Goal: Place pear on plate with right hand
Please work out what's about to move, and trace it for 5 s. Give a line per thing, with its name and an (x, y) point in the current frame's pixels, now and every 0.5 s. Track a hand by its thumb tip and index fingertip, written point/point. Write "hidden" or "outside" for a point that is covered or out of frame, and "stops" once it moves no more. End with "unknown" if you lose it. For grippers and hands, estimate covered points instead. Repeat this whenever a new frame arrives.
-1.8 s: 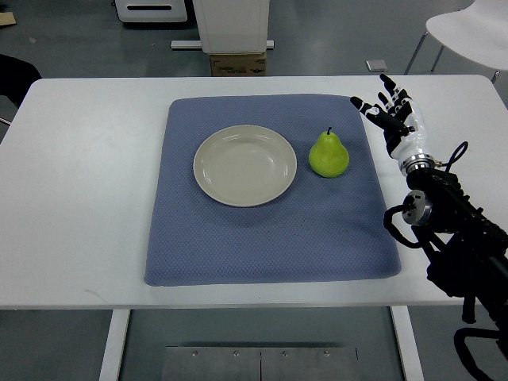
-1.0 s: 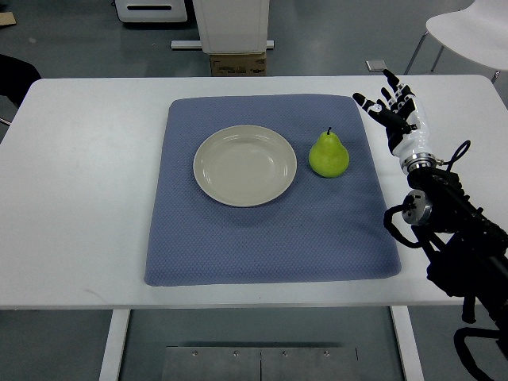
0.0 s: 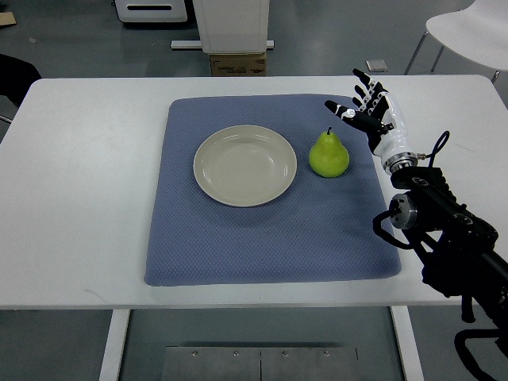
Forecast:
black and white robot hand: (326, 103)/(354, 71) (335, 100)/(364, 65) (339, 100)/(368, 63) (327, 113)/(353, 72) (315, 126)/(337, 81) (309, 137)/(328, 90) (308, 146)/(324, 99) (305, 157)/(318, 110) (305, 163)/(316, 117) (305, 167)/(315, 123) (307, 162)/(315, 124)

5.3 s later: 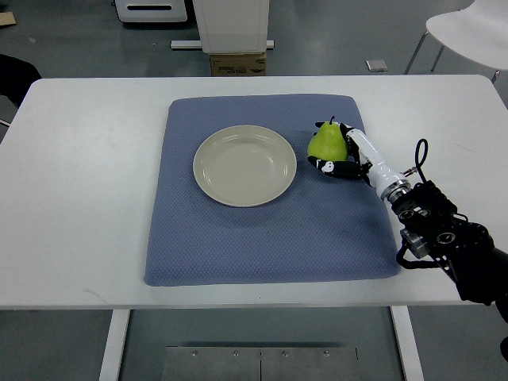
green pear: (328, 147) (307, 122) (287, 96) (274, 99) (266, 119) (260, 134) (254, 145) (256, 151) (258, 166) (261, 176) (263, 180)
black and white robot hand: (309, 159)/(316, 124) (288, 136)/(294, 98) (267, 112)/(272, 73) (255, 116)/(258, 75) (248, 137)/(249, 96) (242, 151)/(241, 111) (237, 163)/(234, 124) (238, 169)/(235, 130) (240, 175)/(236, 130) (240, 181)/(235, 129) (250, 180)/(245, 126)

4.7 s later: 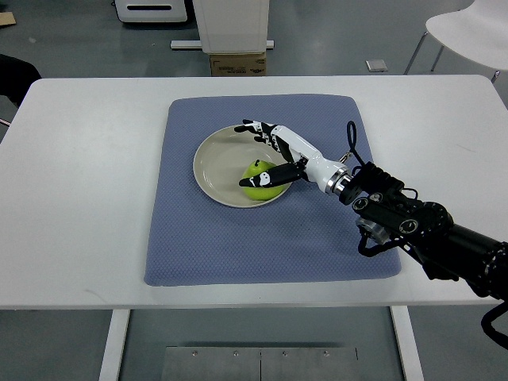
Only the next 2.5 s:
black and white robot hand: (240, 183)/(235, 129) (257, 178)/(251, 124) (286, 163)/(284, 111) (327, 129)/(340, 85) (356, 105)/(379, 74) (367, 98)/(393, 75)

